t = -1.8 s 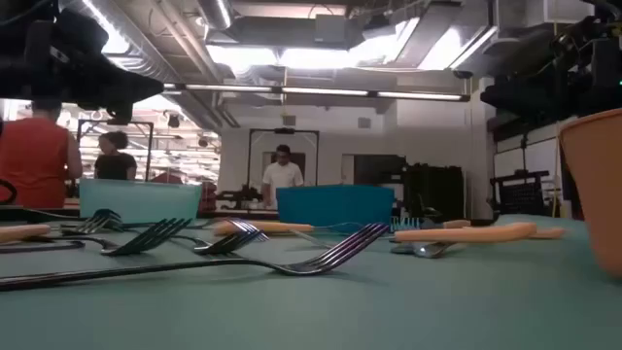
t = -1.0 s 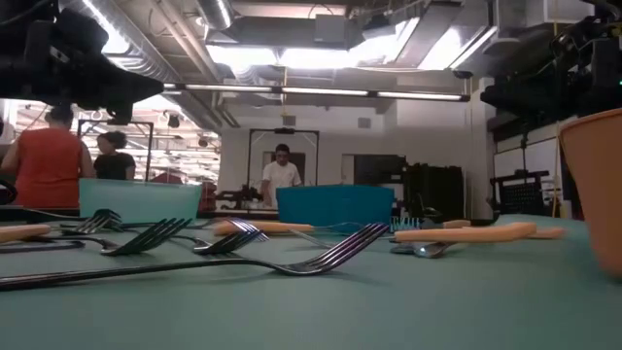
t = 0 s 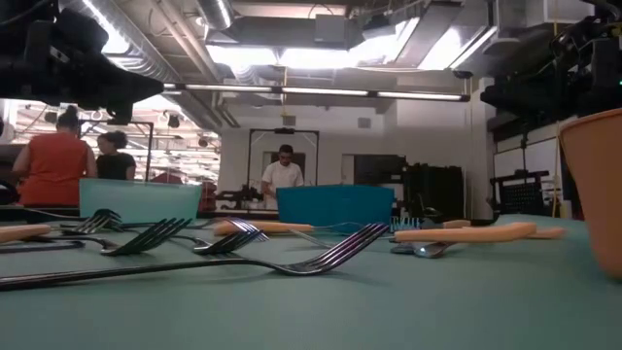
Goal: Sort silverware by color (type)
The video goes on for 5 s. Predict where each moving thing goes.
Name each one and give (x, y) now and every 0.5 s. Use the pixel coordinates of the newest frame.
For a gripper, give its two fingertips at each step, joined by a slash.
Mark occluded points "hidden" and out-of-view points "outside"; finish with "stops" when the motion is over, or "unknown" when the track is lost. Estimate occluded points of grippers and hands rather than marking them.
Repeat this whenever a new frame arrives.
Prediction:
robot's right gripper: (484, 96)/(480, 100) (484, 95)/(480, 100) (484, 93)/(480, 100) (483, 93)/(480, 101) (486, 79)/(478, 100) (489, 61)/(482, 79) (490, 117)/(482, 125) (491, 194)/(483, 191) (515, 240)/(499, 234) (522, 245)/(503, 240) (519, 245)/(510, 243)

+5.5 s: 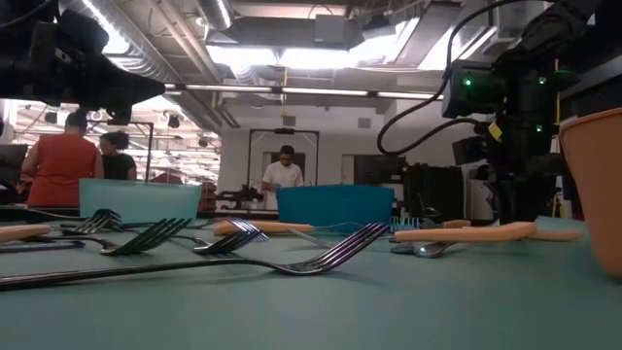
orange-handled fork: (515, 234) (511, 209) (506, 184) (482, 141) (470, 95) (533, 52) (599, 12) hidden hidden hidden hidden
robot's right gripper: (517, 244)/(513, 243) (517, 235)/(514, 235) (512, 192)/(509, 192) (479, 143)/(477, 144) (475, 99)/(471, 102) (538, 57)/(530, 61) outside outside outside outside outside

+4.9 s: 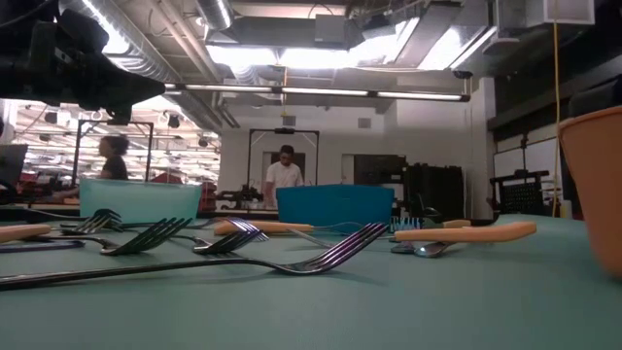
robot's right gripper: outside outside outside outside outside outside outside (491, 78)/(470, 90) (431, 114)/(419, 121) (431, 205)/(418, 202) (429, 228)/(417, 225)

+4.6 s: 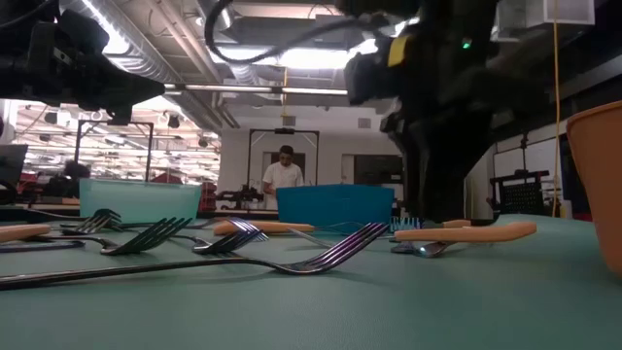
orange-handled fork: (433, 235) (433, 235) (433, 235) (433, 235) (433, 235) (431, 236) (429, 227) (417, 172) (451, 69) hidden hidden
robot's right gripper: (426, 214)/(415, 211) (427, 228)/(415, 224) (429, 244)/(418, 240) (428, 244)/(417, 240) (428, 244)/(419, 241) (424, 243)/(422, 242) (431, 236)/(429, 236) (416, 174)/(414, 175) (441, 66)/(437, 68) outside outside

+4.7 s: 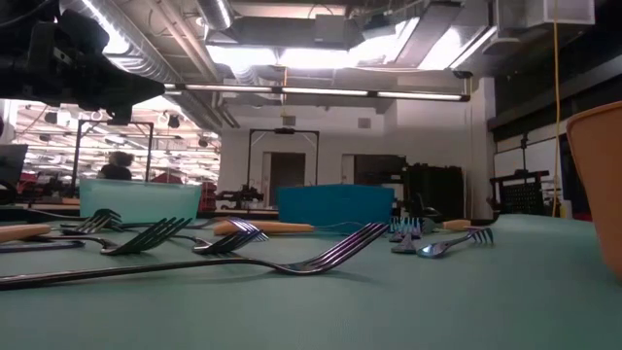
robot's left gripper: (164, 90)/(164, 90) (164, 90)/(164, 90) (164, 90)/(164, 90) (164, 90)/(164, 90) (164, 90)/(164, 90) (164, 90)/(164, 90) (164, 90)/(164, 90) (164, 90)/(164, 90) (163, 40)/(163, 40) outside (171, 4)/outside

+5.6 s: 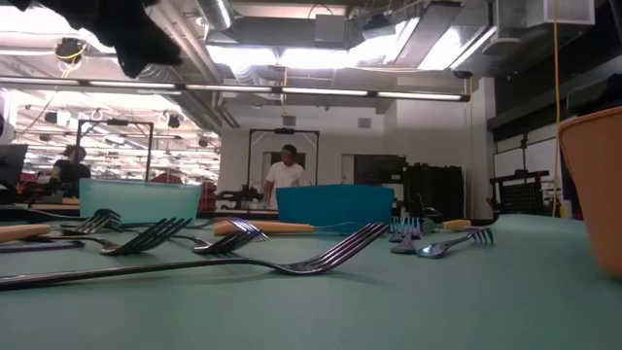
black-handled fork: (51, 217) (51, 217) (51, 217) (51, 217) (51, 217) (51, 217) (54, 217) (64, 217) (64, 217) (69, 217) (78, 218)
robot's left gripper: (182, 66)/(180, 57) (124, 144)/(120, 140) (111, 177)/(106, 175) (88, 205)/(81, 205) (80, 219)/(71, 222) (81, 220)/(73, 223) (88, 218)/(81, 220) (103, 213)/(97, 215) (119, 219)/(114, 221) (109, 225)/(103, 228) (108, 226)/(107, 226)

